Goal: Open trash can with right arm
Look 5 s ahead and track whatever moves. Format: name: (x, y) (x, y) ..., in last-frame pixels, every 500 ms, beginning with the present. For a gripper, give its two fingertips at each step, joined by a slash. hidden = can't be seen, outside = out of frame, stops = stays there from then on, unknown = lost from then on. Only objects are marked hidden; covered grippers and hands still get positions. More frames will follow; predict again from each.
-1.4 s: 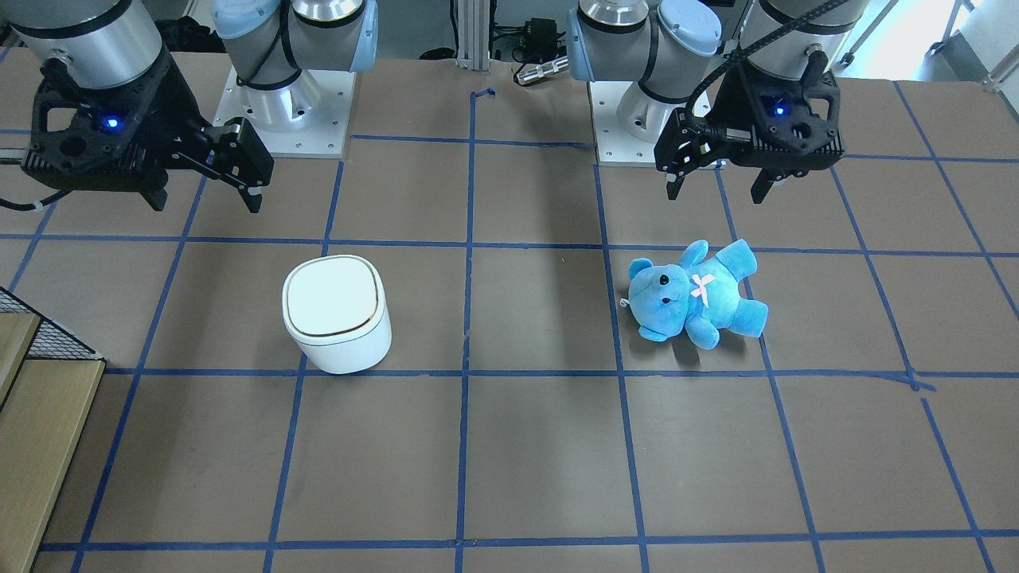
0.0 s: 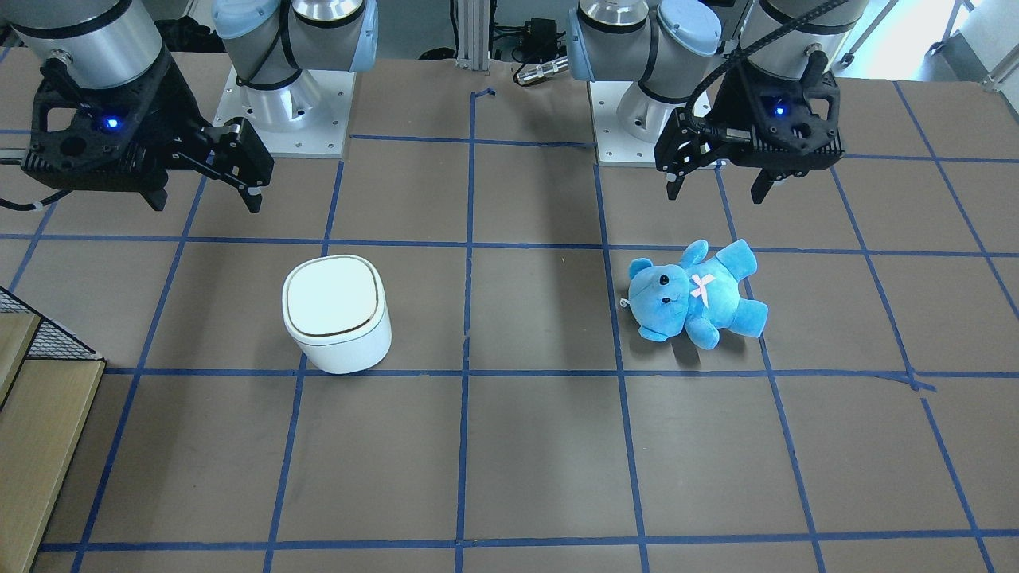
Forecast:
robot's right gripper: (252, 205)/(165, 202) (254, 205)/(166, 202) (274, 207)/(191, 201) (319, 209)/(255, 202) (324, 224)/(322, 223) (332, 259)/(332, 259) (312, 272)/(312, 272) (303, 293)/(303, 293) (305, 303)/(305, 302) stops

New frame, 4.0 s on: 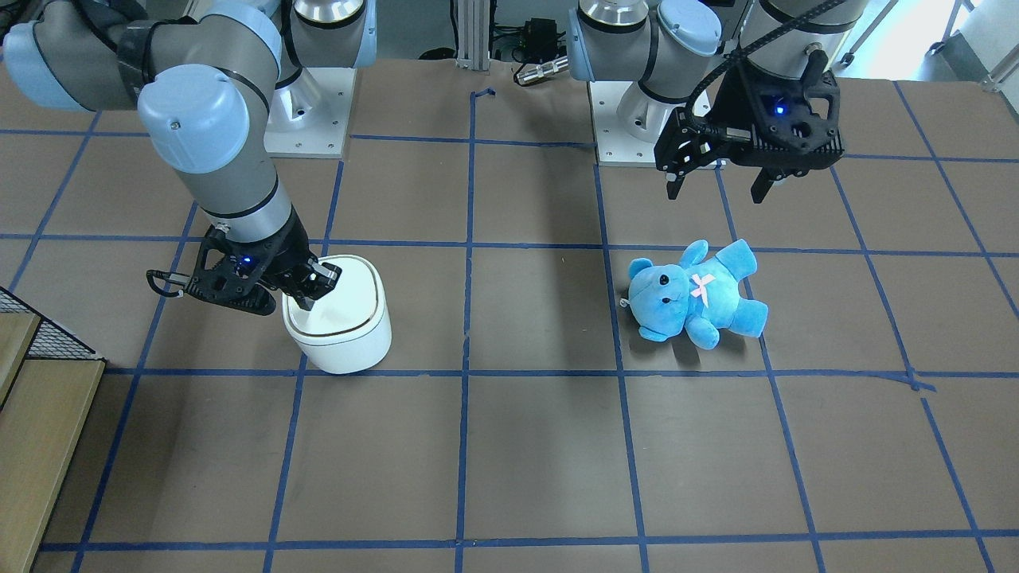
robot's right gripper: (305, 302)/(305, 302) (309, 303)/(308, 303) (312, 303)/(311, 303) (294, 288)/(294, 288) (274, 241)/(263, 238) (273, 231)/(208, 220) (283, 226)/(197, 222) (273, 220)/(184, 216) (231, 206)/(141, 197) (233, 206)/(143, 197) (248, 205)/(159, 203)

